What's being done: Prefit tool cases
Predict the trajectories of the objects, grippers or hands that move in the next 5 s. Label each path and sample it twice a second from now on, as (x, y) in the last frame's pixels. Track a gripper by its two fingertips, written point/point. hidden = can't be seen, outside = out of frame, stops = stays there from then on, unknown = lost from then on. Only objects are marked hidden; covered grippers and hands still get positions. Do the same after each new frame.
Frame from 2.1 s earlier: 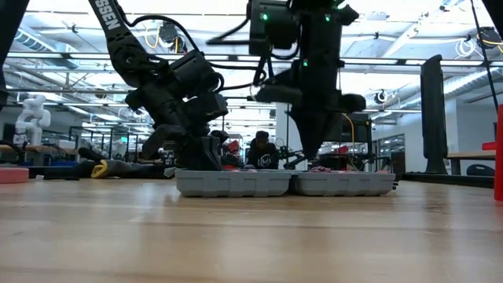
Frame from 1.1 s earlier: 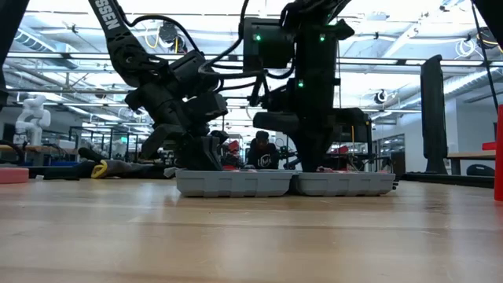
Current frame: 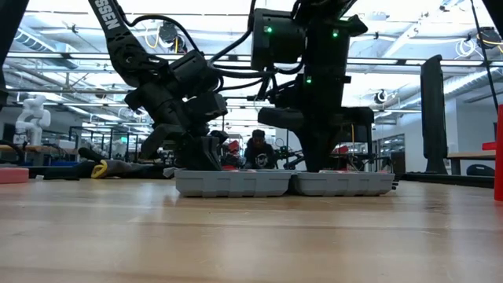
gray plastic tool case: (284, 183) (284, 183) (290, 183) (276, 183) (260, 184) stops
robot's left gripper: (212, 200)/(212, 200) (212, 200)/(212, 200) (212, 200)/(212, 200) (190, 202)/(190, 202) (196, 146)/(196, 146) (197, 74)/(194, 75) (194, 66)/(192, 66) (194, 67)/(192, 67) (194, 67)/(192, 67) (195, 70)/(193, 70) (192, 92)/(189, 92)
robot's right gripper: (313, 174)/(313, 174) (316, 178)/(316, 178) (319, 146)/(319, 146) (347, 124)/(347, 124) (279, 123)/(281, 123) (244, 158)/(253, 159) (242, 178)/(251, 179) (233, 170)/(242, 172) (242, 185)/(249, 184) (240, 179)/(242, 179) (231, 142)/(231, 142)

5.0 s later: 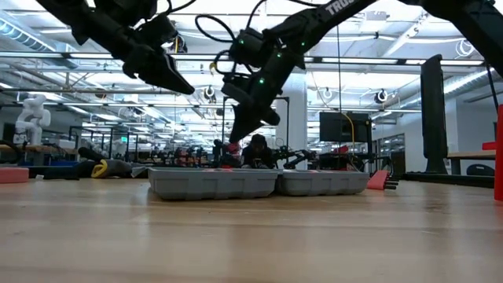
robot's left gripper: (192, 92)/(189, 92) (201, 125)/(200, 127) (227, 120)/(226, 122) (233, 137)/(228, 142) (231, 170)/(226, 173) (229, 188)/(223, 191) (230, 191)/(229, 191) (242, 163)/(242, 163) (250, 158)/(245, 162) (244, 178)/(235, 183) (233, 189)/(232, 189)
robot's right gripper: (231, 142)/(231, 142) (253, 160)/(255, 160) (302, 105)/(302, 105) (367, 24)/(367, 24) (404, 40)/(405, 41) (424, 59)/(424, 59) (417, 58)/(417, 58) (409, 56)/(409, 56) (407, 55)/(407, 56) (406, 55)/(406, 55) (403, 53)/(403, 54)

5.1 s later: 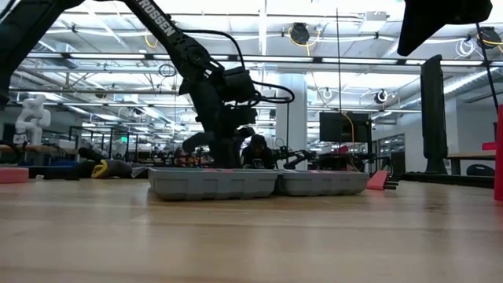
robot's left gripper: (231, 188)/(231, 188) (233, 164)/(233, 164) (236, 162)/(232, 164) (234, 169)/(227, 171) (231, 190)/(225, 192) (230, 189)/(230, 189) (252, 164)/(249, 166) (261, 164)/(259, 167) (244, 176)/(244, 181) (242, 169)/(239, 175) (245, 152)/(239, 156)
robot's right gripper: (402, 53)/(402, 53) (399, 52)/(400, 52) (400, 57)/(401, 57) (399, 57)/(399, 57) (398, 56)/(398, 56) (398, 55)/(398, 56) (397, 55)/(398, 56) (397, 55)/(398, 56) (396, 54)/(397, 55) (395, 53)/(395, 53) (413, 80)/(413, 81)

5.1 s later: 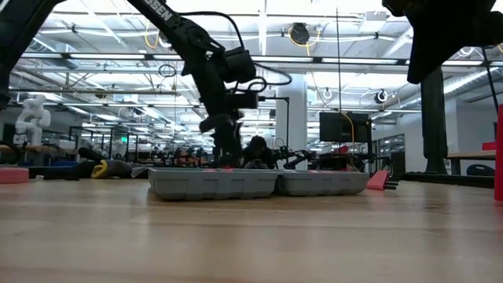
robot's left gripper: (239, 154)/(236, 157) (232, 165)/(234, 168) (230, 168)/(237, 169) (230, 171)/(237, 173) (229, 194)/(235, 197) (238, 165)/(239, 165) (237, 148)/(237, 148) (207, 72)/(207, 72) outside outside outside
robot's right gripper: (413, 81)/(413, 81) (406, 77)/(407, 77) (404, 74)/(404, 75) (409, 69)/(409, 69) (407, 64)/(408, 64) (409, 59)/(409, 60) (401, 53)/(401, 53) (279, 63)/(280, 64) (216, 109)/(224, 114) (225, 167)/(235, 163) (225, 167)/(236, 167)

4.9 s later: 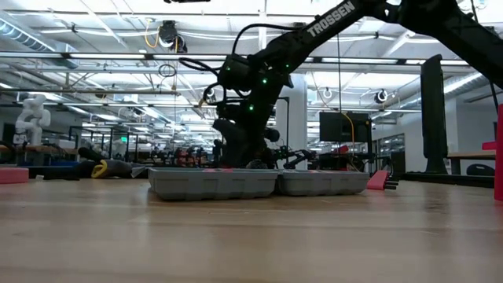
robot's left gripper: outside (210, 7)/(210, 7) (207, 23)/(207, 23) (204, 31)/(204, 31) (200, 39)/(200, 39) (201, 38)/(201, 38) (201, 39)/(201, 39) (202, 36)/(202, 36) (202, 44)/(202, 44) (200, 57)/(200, 57) (202, 68)/(202, 68)
robot's right gripper: (227, 167)/(238, 166) (228, 182)/(238, 182) (236, 180)/(236, 180) (221, 147)/(221, 147) (216, 152)/(220, 152) (216, 176)/(224, 171) (215, 183)/(222, 178) (220, 179)/(221, 178) (219, 168)/(219, 168) (223, 165)/(226, 165) (215, 173)/(233, 176)

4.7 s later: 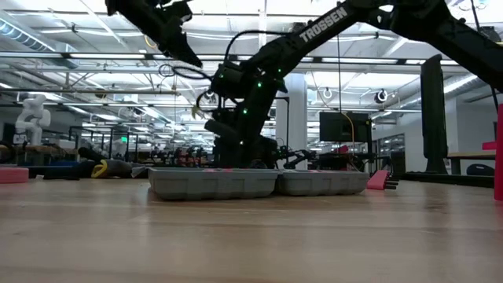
robot's left gripper: (199, 65)/(199, 65) (202, 68)/(202, 68) (201, 71)/(201, 71) (199, 77)/(199, 77) (188, 88)/(188, 88) (193, 140)/(193, 140) (195, 168)/(192, 170) (206, 174)/(204, 176) (210, 191)/(210, 194) (218, 158)/(218, 158) (256, 108)/(253, 104)
robot's right gripper: (222, 173)/(232, 175) (214, 171)/(232, 175) (210, 178)/(225, 180) (212, 189)/(220, 190) (226, 162)/(226, 162) (321, 94)/(321, 94) (343, 118)/(344, 118) (341, 129)/(342, 129) (337, 125)/(337, 126) stops

